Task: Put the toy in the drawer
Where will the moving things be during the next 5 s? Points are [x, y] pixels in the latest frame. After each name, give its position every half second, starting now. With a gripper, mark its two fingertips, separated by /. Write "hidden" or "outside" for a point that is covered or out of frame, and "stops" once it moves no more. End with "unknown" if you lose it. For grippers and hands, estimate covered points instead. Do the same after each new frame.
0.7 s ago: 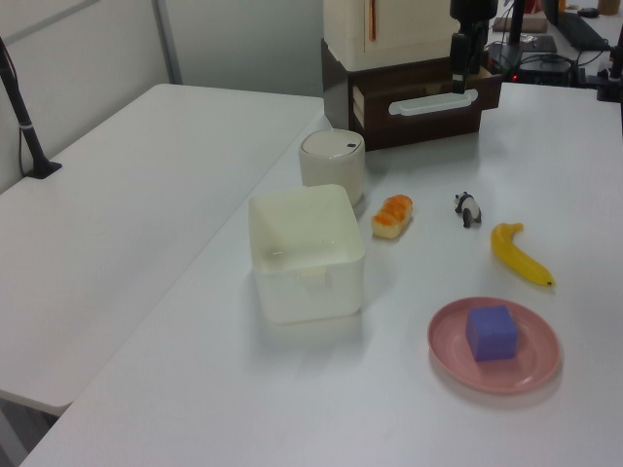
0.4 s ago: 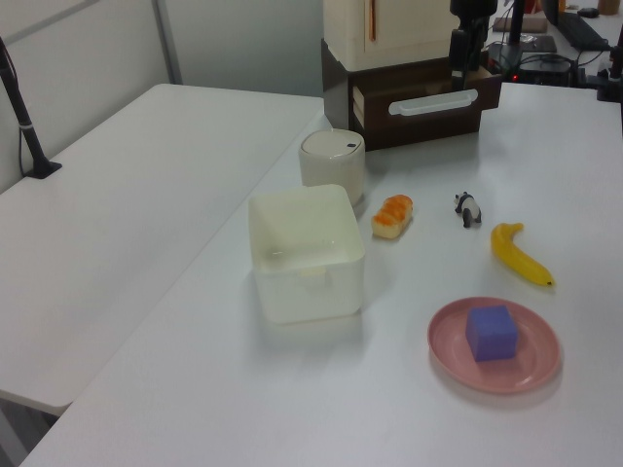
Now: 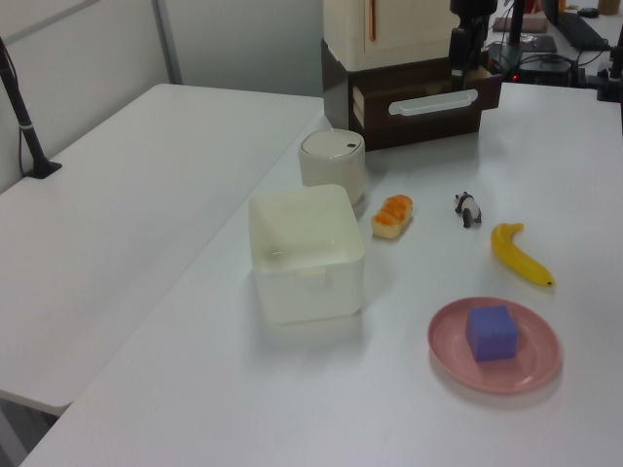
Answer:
purple cube: [492, 333] [492, 333] [492, 333] [492, 333] [492, 333] [491, 333] [489, 328] [465, 273] [435, 198] [421, 164] [452, 227]
gripper: [471, 69]/[457, 87] [467, 74]/[457, 93] [463, 123]/[465, 147] [479, 183]/[494, 212] [494, 260]/[517, 295] [489, 303]/[512, 341] [492, 317]/[506, 340] [472, 258]/[483, 279] [436, 180]/[438, 198] [428, 146]/[428, 162] [445, 198]/[452, 216]

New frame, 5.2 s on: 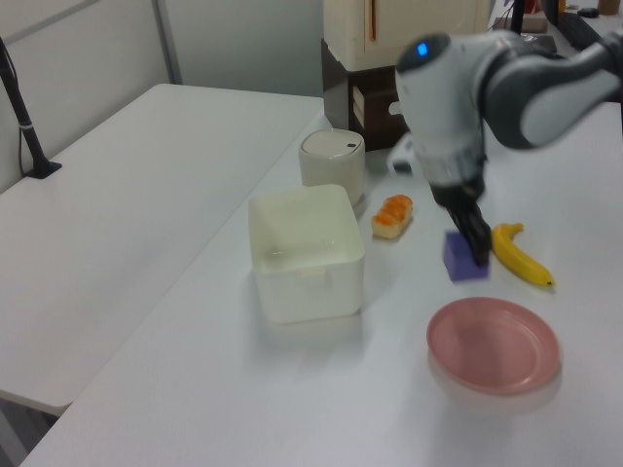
purple cube: [466, 256] [501, 321] stops
black and white toy panda: [468, 209] [468, 209] [468, 209] [468, 209] [468, 209] [468, 209] [463, 194] [438, 124] [432, 61] [433, 62] [429, 89]
gripper: [469, 241]/[482, 261] [502, 285]/[527, 314] [472, 235]/[490, 270] [454, 177]/[436, 203] [470, 177]/[440, 197] [483, 192]/[455, 211] [475, 203]/[463, 212] [442, 119]/[435, 129] [433, 53]/[433, 65] [435, 48]/[437, 64] [422, 47]/[419, 76]

